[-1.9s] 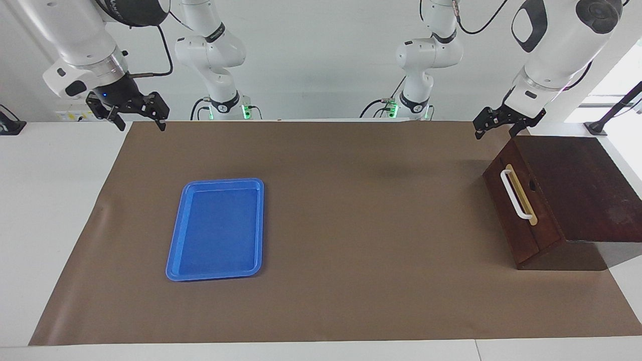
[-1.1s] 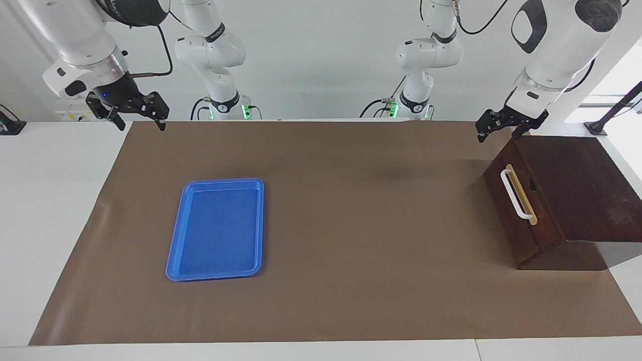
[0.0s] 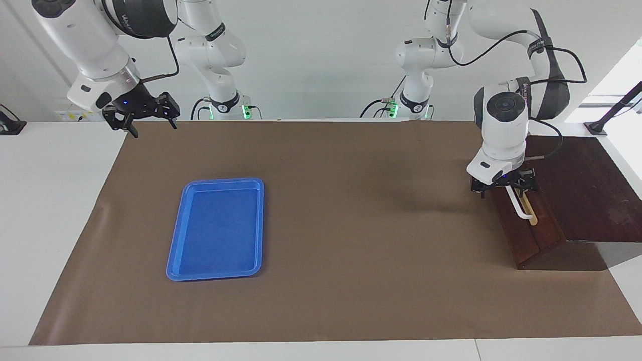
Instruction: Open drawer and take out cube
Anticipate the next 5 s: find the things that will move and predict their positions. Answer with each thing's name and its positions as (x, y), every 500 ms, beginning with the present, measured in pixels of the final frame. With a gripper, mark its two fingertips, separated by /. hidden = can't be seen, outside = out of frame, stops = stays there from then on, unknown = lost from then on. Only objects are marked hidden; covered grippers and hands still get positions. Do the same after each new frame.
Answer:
yellow cube: hidden hidden hidden (518, 187) (501, 187) stops
wooden drawer with white handle: (557, 198) (557, 198) (552, 198) (527, 198) (509, 197) stops
robot's left gripper: (485, 195)/(520, 194) (490, 201)/(524, 200) (482, 207)/(516, 206) (456, 208)/(488, 204) (437, 208)/(468, 204) (442, 204)/(473, 198) (478, 186)/(508, 175) (522, 186)/(536, 164) (515, 192)/(516, 168) (514, 198)/(512, 175) (512, 196)/(509, 183)
robot's right gripper: (138, 135)/(173, 127) (180, 143)/(208, 126) (224, 147)/(245, 124) (260, 140)/(271, 114) (275, 140)/(283, 114) (275, 140)/(283, 114) (277, 142)/(284, 116) (285, 153)/(289, 127) (292, 161)/(293, 135) (300, 167)/(297, 142) (302, 166)/(299, 141)

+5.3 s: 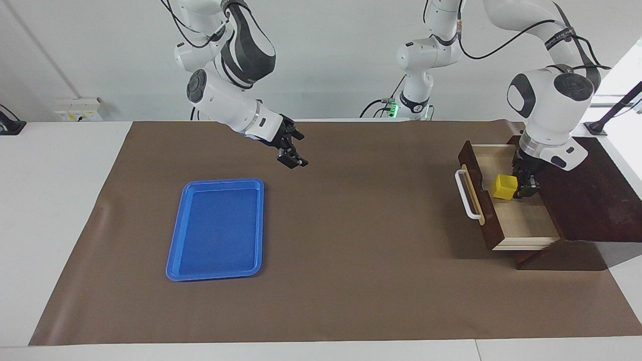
yellow cube: (505, 187) (503, 173) (436, 171) (382, 166) (371, 161) (366, 157) (366, 157) (366, 158) (366, 160) (366, 162) (357, 167)
robot's left gripper: (518, 196)/(515, 183) (520, 184)/(516, 168) (451, 180)/(446, 165) (395, 174)/(391, 160) (384, 168)/(379, 155) (380, 167)/(376, 153) (377, 165)/(373, 152) (379, 168)/(375, 154) (379, 168)/(375, 155) (394, 172)/(387, 148) (454, 189)/(443, 165)
robot's right gripper: (305, 164)/(302, 140) (318, 159)/(313, 135) (332, 157)/(327, 133) (351, 158)/(347, 136) (363, 174)/(358, 151) (367, 177)/(362, 154) (370, 175)/(364, 153) (371, 172)/(366, 156) (370, 171)/(367, 157) (369, 174)/(365, 161) (365, 177)/(362, 163)

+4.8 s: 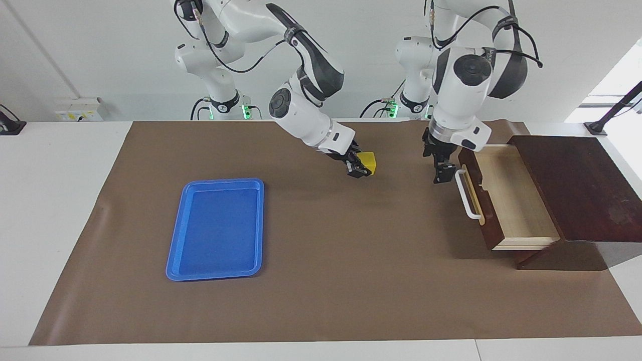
yellow cube: (366, 162) (341, 175) (297, 192) (246, 208) (228, 211) (216, 214) stops
wooden drawer with white handle: (509, 197) (510, 197) (530, 198) (557, 198) stops
robot's left gripper: (438, 182)/(428, 157) (466, 200)/(457, 176) (500, 201)/(487, 177) (530, 198)/(517, 174) (516, 176)/(515, 151) (486, 139)/(508, 123) (478, 138)/(505, 128) (480, 133)/(511, 126) stops
robot's right gripper: (368, 174)/(365, 161) (345, 187)/(343, 173) (302, 204)/(302, 188) (249, 220)/(252, 204) (225, 221)/(228, 206) (220, 224)/(222, 210) (217, 228)/(221, 205) (217, 224)/(223, 199) (209, 204)/(219, 177) (190, 186)/(204, 156) (168, 152)/(193, 126)

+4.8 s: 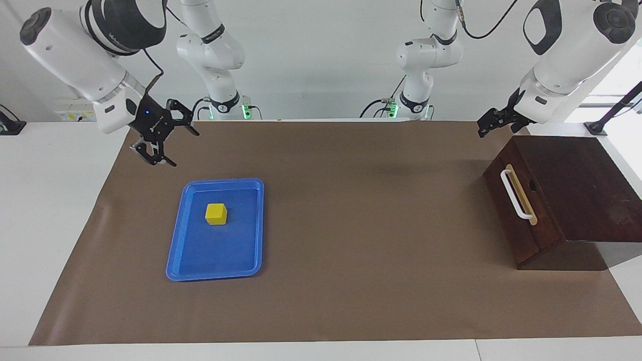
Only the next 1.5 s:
robot's right gripper: (175, 164)/(196, 136) (142, 133)/(176, 114) (119, 120)/(158, 113) (123, 138)/(160, 133)

